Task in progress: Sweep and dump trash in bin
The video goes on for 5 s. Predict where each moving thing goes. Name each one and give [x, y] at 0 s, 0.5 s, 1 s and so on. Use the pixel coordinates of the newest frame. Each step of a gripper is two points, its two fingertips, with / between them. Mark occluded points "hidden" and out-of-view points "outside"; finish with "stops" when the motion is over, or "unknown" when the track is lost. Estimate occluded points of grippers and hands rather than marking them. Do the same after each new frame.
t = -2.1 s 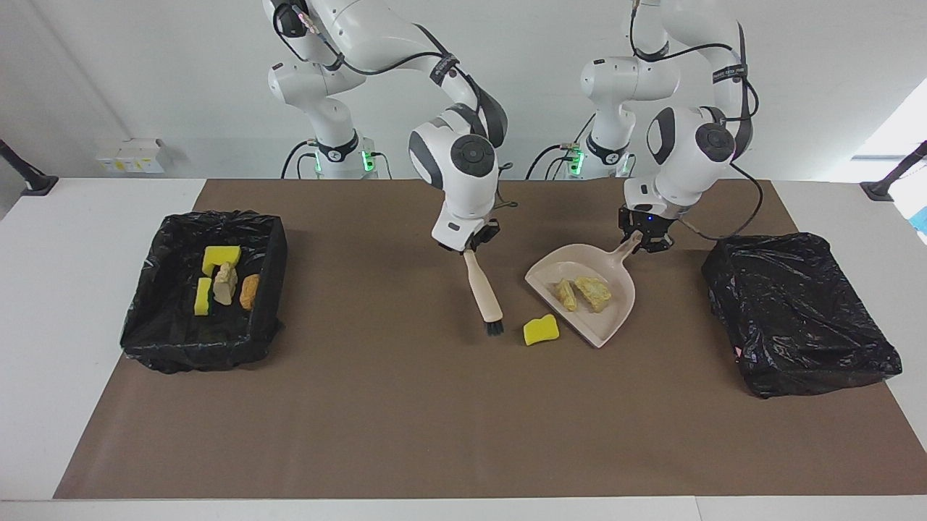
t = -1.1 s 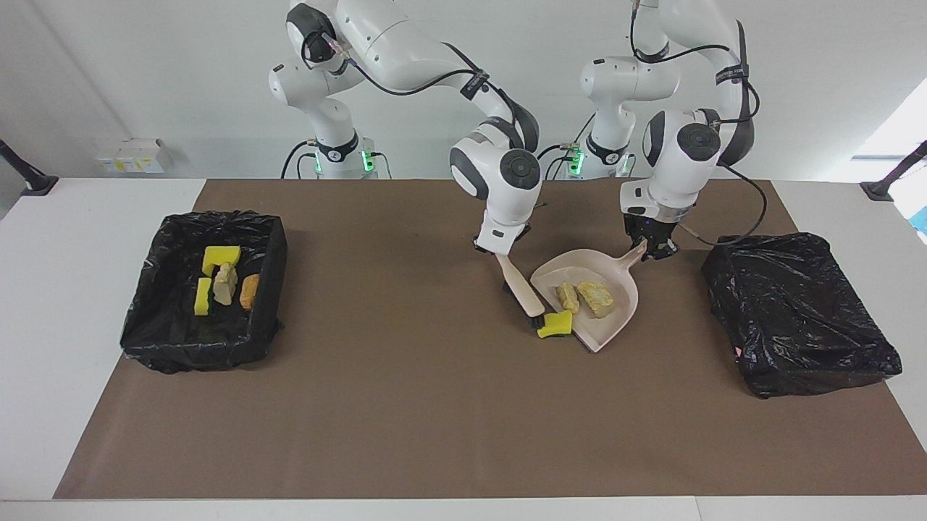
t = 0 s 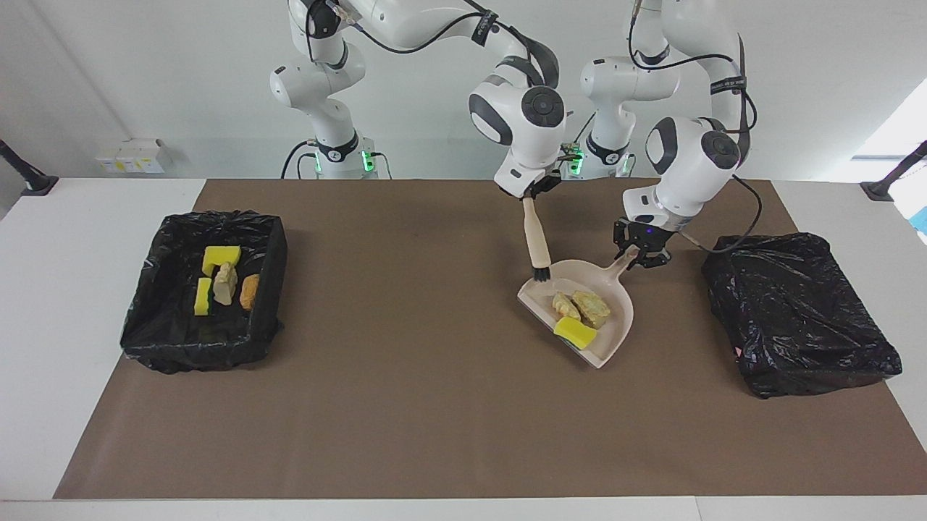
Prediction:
beige hand brush: [535, 233] [503, 224] [472, 219] stops
pale pink dustpan: [579, 307] [642, 308] [713, 307] [789, 282] [816, 252] [825, 250] [836, 255] [862, 256] [856, 245] [791, 244] [694, 259]
yellow sponge piece: [575, 331] [646, 335] [726, 338] [805, 315] [825, 285] [817, 285] [807, 296] [805, 315] [810, 321] stops
small tan scrap: [565, 307] [627, 308] [697, 308] [772, 288] [797, 260] [792, 260] [782, 269] [777, 278] [785, 274] hidden hidden
large tan scrap: [591, 308] [652, 307] [722, 304] [797, 281] [827, 253] [829, 255] [822, 267] [807, 282] [819, 290] [833, 295] [832, 294]
robot's left gripper: [619, 260]/[630, 268] [648, 265]/[660, 273] [725, 243]/[739, 250] [804, 214]/[819, 220] [857, 185]/[872, 192] [883, 185]/[898, 193] [905, 197]/[919, 207] outside outside [869, 177]/[885, 188] [712, 197]/[727, 204]
robot's right gripper: [520, 197]/[531, 196] [484, 191]/[494, 191] [457, 188]/[467, 188] [461, 188]/[470, 188] [461, 188]/[471, 187] [461, 188]/[471, 188] [462, 188]/[480, 187] [440, 177]/[477, 173] [380, 185]/[423, 176] [298, 204]/[345, 193] [218, 219]/[271, 216]

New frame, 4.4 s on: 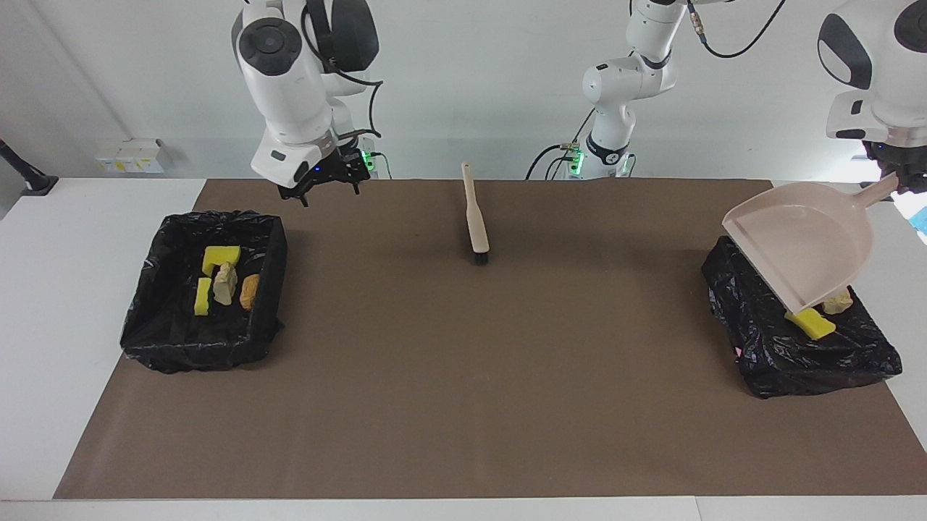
pale pink dustpan: [804, 242] [707, 257] [610, 273] [581, 287] [554, 300] [503, 327] [460, 347] stops
robot's left gripper: [888, 177]/[903, 189] [729, 195]/[745, 203] [626, 202]/[641, 206] [583, 213]/[597, 215] [556, 235]/[569, 237] [500, 273]/[514, 275] [465, 284]/[478, 287] [463, 284]/[496, 289] [540, 289]/[581, 288] [638, 264]/[681, 267] [680, 217]/[728, 219]
robot's right gripper: [307, 203]/[354, 192] [228, 218]/[280, 214] [195, 196]/[247, 197] [207, 190]/[258, 190] stops

